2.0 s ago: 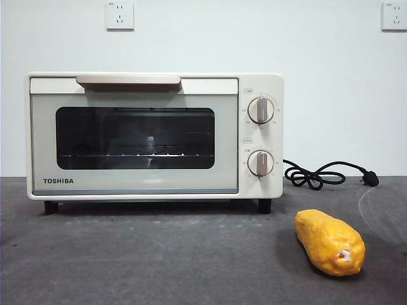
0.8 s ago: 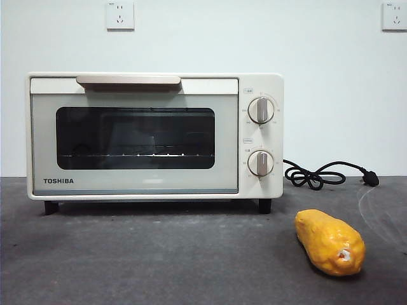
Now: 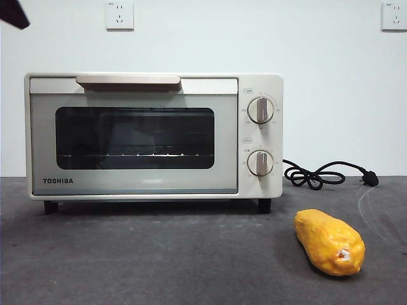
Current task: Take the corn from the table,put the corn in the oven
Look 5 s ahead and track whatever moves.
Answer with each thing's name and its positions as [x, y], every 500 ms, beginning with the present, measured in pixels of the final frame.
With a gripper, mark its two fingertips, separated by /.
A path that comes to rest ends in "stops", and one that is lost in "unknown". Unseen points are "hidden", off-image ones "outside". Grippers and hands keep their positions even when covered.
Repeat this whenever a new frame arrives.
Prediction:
yellow corn cob: [329, 242] [329, 242] [329, 242] [331, 239] [334, 231] [296, 138] hidden hidden hidden hidden hidden
toaster oven door: [134, 135] [134, 135] [134, 135] [134, 135] [134, 135] [134, 135] [134, 135] [134, 135] [134, 135] [131, 144] [126, 175]
left gripper: [23, 29]/[29, 24] [44, 13]/[51, 8] [45, 13]/[52, 8] [46, 12]/[53, 7] [49, 12]/[55, 7] [71, 9]/[77, 4] [98, 25]/[103, 20] [105, 57]/[109, 53] [105, 72]/[109, 69] [85, 96]/[91, 93] [41, 142]/[50, 140]
right gripper: outside [325, 115]/[376, 139] [292, 189]/[346, 201] [296, 226]/[344, 228] [299, 233]/[335, 226] [258, 147]/[301, 136] outside outside outside outside outside

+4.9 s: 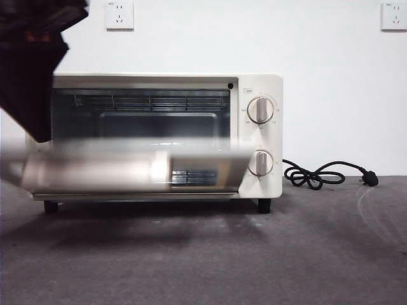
yellow corn cob: hidden hidden [137, 1] [117, 46] [118, 109] [145, 122] [149, 131] [143, 142] [141, 147] stops
toaster oven door: [126, 166] [125, 198] [124, 210] stops
right gripper: outside outside outside [88, 83]/[118, 65] [105, 122]/[128, 100] [135, 135]/[152, 113] [142, 145]/[158, 122] [140, 154]/[161, 118] [141, 155]/[163, 114] [129, 150]/[151, 106] [96, 129]/[124, 79]

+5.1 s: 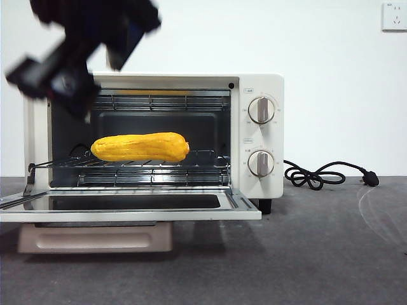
yellow corn cob: [141, 147] [141, 147] [141, 147] [141, 147] [141, 147] [141, 147] [141, 147] [148, 137] [153, 140] stops
toaster oven door: [124, 210] [124, 210] [124, 210] [124, 210] [124, 210] [124, 210] [124, 208] [129, 157] [135, 137] stops
left gripper: outside outside [46, 18]/[55, 14] [46, 37]/[54, 32] outside outside outside [28, 137]/[32, 130] outside outside outside
right gripper: [85, 121]/[116, 70] [83, 43]/[115, 22] outside outside outside outside outside outside outside outside outside

